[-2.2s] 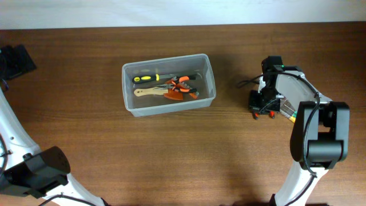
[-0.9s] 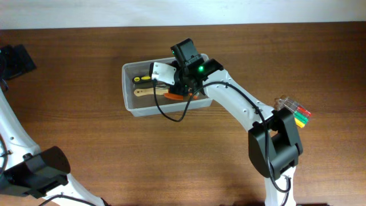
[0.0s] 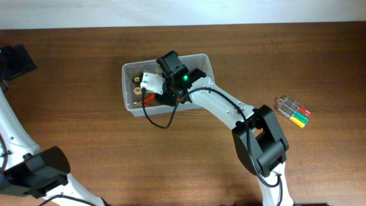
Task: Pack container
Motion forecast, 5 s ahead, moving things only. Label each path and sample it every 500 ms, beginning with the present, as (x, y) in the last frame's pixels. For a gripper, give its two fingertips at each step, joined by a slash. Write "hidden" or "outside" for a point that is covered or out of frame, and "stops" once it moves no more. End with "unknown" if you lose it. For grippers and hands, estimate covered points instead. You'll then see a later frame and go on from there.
clear case of coloured screwdrivers: (293, 112) (293, 112) (293, 112) (293, 112) (287, 111) (277, 111) (263, 106) (231, 94) (178, 80) (167, 81) (172, 93)
robot's right gripper: (156, 97)/(157, 89) (271, 42)/(290, 36) (289, 93)/(314, 94) (286, 111)/(305, 103) (286, 119)/(303, 111) (276, 113)/(288, 110) (254, 111)/(267, 115) (225, 71)/(239, 71) (159, 71)/(166, 57) (159, 87)/(163, 74) (164, 81)/(176, 56)

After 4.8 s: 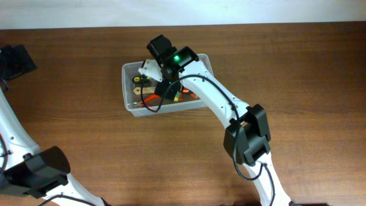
clear case of coloured screwdrivers: (177, 89) (165, 100) stops
robot's left gripper: outside/(30, 67) outside/(30, 67) outside/(30, 67) outside/(30, 67) outside/(30, 66) outside/(30, 66) outside/(30, 66) outside/(30, 66) outside/(30, 66) outside/(36, 66) (13, 77)/(58, 64)
robot's right gripper: (163, 93)/(171, 72) (179, 58)/(201, 32) (232, 44)/(266, 25) (254, 44)/(291, 35) (302, 80)/(353, 73) (265, 132)/(299, 128) (259, 139)/(288, 141) stops

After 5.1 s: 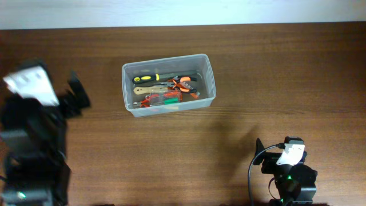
robot's left gripper: (27, 83)/(71, 72) (71, 130)/(105, 122) (82, 137)/(113, 131) stops

